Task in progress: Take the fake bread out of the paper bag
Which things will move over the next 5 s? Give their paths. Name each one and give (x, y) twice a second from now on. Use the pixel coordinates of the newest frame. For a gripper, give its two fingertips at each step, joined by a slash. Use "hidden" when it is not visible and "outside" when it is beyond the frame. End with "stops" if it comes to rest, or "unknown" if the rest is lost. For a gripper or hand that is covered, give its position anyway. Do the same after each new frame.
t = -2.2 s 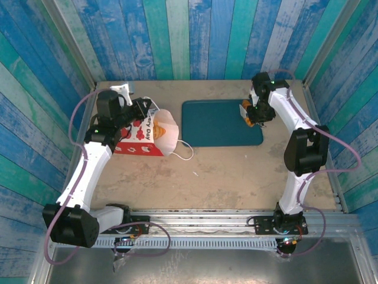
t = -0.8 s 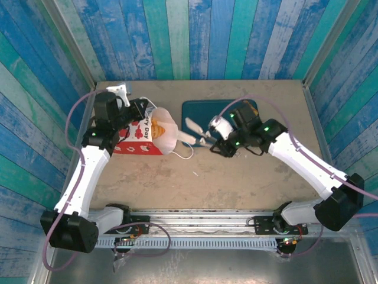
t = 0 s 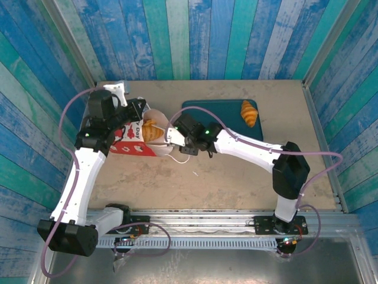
pale golden croissant: (151, 133) (150, 132) (154, 130) (179, 123) (204, 116) (219, 122) (222, 129) (221, 127) (223, 123) (231, 114) (233, 114)
white slotted tongs: (168, 140) (167, 138) (170, 137) (194, 134) (217, 131) (229, 134) (231, 132) (230, 129) (230, 128) (236, 119) (237, 119)
robot's right gripper: (183, 146)/(185, 136) (179, 144)/(180, 135) (183, 143)/(186, 136) (188, 147)/(192, 140) (216, 142)/(222, 137) (233, 144)/(240, 143) (234, 139)/(244, 137) (231, 139)/(240, 135) (231, 133)/(239, 131) (236, 125)/(244, 124) (237, 123)/(246, 122)

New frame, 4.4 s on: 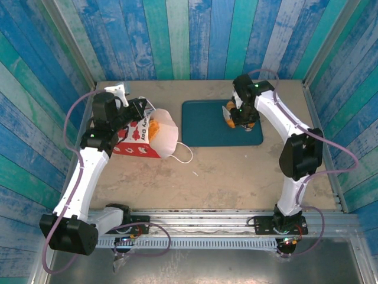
white slotted tongs: (236, 120) (237, 119) (237, 119) (241, 114) (245, 110) (248, 110) (251, 110) stops
robot's right gripper: (235, 125)/(243, 123) (236, 123)/(246, 122) (238, 123)/(246, 121) (237, 122)/(246, 121) (244, 115)/(254, 114) (252, 115)/(260, 116) (250, 118)/(258, 120) (256, 116)/(264, 118) (256, 119)/(264, 121) (254, 120)/(261, 122) (258, 117)/(266, 118)

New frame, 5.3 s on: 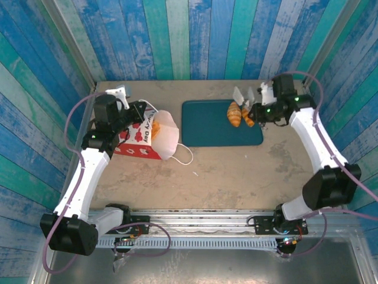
red and white paper bag: (145, 135) (141, 138) (136, 139) (136, 140) (138, 138) (138, 137) (138, 137) (138, 138) (138, 137) (137, 136) (136, 134)
long ridged bread roll: (152, 132) (146, 137) (143, 139) (142, 139) (142, 137) (141, 135) (142, 136) (143, 136) (144, 135) (145, 135) (147, 133)
white slotted tongs: (250, 106) (190, 144) (169, 150) (156, 146) (151, 146) (149, 146) (154, 144) (158, 144) (159, 152) (154, 149) (153, 145)
robot's left gripper: (145, 104)/(145, 104) (135, 108)/(135, 108) (133, 109)/(133, 109) (136, 108)/(136, 108) (141, 107)/(141, 107) stops
robot's right gripper: (249, 116)/(257, 116) (201, 155)/(205, 148) (182, 159)/(183, 150) (177, 147)/(178, 137) (176, 146)/(176, 136) (174, 145)/(173, 135) (179, 150)/(180, 142) (172, 144)/(176, 136) (160, 159)/(169, 157) (152, 152)/(160, 154) (151, 149)/(158, 151)

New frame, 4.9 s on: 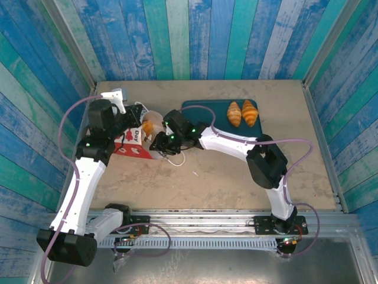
long ridged bread roll: (146, 133) (149, 133) (152, 132) (153, 137) (152, 139) (151, 139) (151, 139) (161, 133) (199, 127) (214, 129) (208, 131)
white slotted tongs: (152, 145) (160, 144) (168, 143) (168, 146) (167, 147) (166, 148) (169, 148) (182, 143) (214, 138) (224, 138) (220, 139)
robot's right gripper: (151, 149)/(159, 151) (154, 148)/(159, 149) (170, 149)/(175, 149) (171, 152)/(179, 152) (169, 153)/(176, 153) (169, 157)/(175, 157) (169, 155)/(173, 156) (185, 152)/(189, 151) (221, 148)/(225, 147) (226, 146)/(232, 145) (221, 147)/(226, 146)

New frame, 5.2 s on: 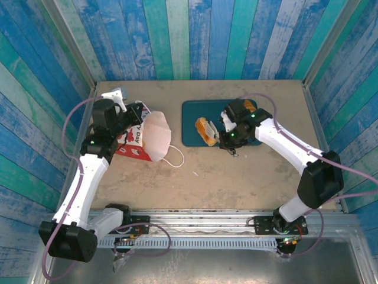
long ridged bread roll: (206, 131) hidden (207, 127) (208, 128) (208, 128) (209, 127) (211, 122) (218, 115) stops
white slotted tongs: (220, 138) (220, 134) (216, 135) (215, 135) (219, 131) (222, 128) (222, 123) (224, 118) stops
robot's right gripper: (220, 147)/(224, 146) (227, 135)/(232, 134) (217, 145)/(223, 142) (226, 134)/(233, 132) (224, 133)/(232, 131) (223, 135)/(229, 132) (222, 131)/(227, 129) (223, 124)/(229, 123) (221, 122)/(228, 122) stops

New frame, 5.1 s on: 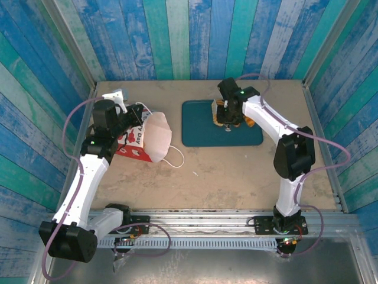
red and white paper bag: (141, 135) (140, 136) (137, 138) (134, 140) (133, 140) (132, 140) (133, 139) (133, 139) (134, 139) stops
round brown bun: (137, 144) (136, 145) (133, 148) (129, 150) (128, 150) (128, 150) (131, 145) (133, 148) (151, 144) (174, 136) (191, 129)
white slotted tongs: (223, 115) (219, 119) (196, 137) (168, 158) (152, 159) (145, 157) (152, 152) (157, 155) (175, 153) (196, 146) (214, 141)
robot's left gripper: (142, 106)/(142, 106) (138, 112)/(138, 112) (126, 115)/(126, 115) (125, 115)/(125, 115) (126, 112)/(126, 112) (128, 111)/(128, 111) (129, 110)/(129, 110) (130, 108)/(130, 108) (132, 108)/(132, 108) stops
robot's right gripper: (220, 121)/(228, 122) (218, 124)/(225, 123) (201, 155)/(205, 150) (178, 171)/(180, 165) (168, 167)/(169, 159) (161, 164)/(162, 156) (161, 162)/(162, 157) (166, 163)/(169, 160) (171, 159)/(174, 158) (203, 155)/(205, 154) (217, 150)/(219, 152)

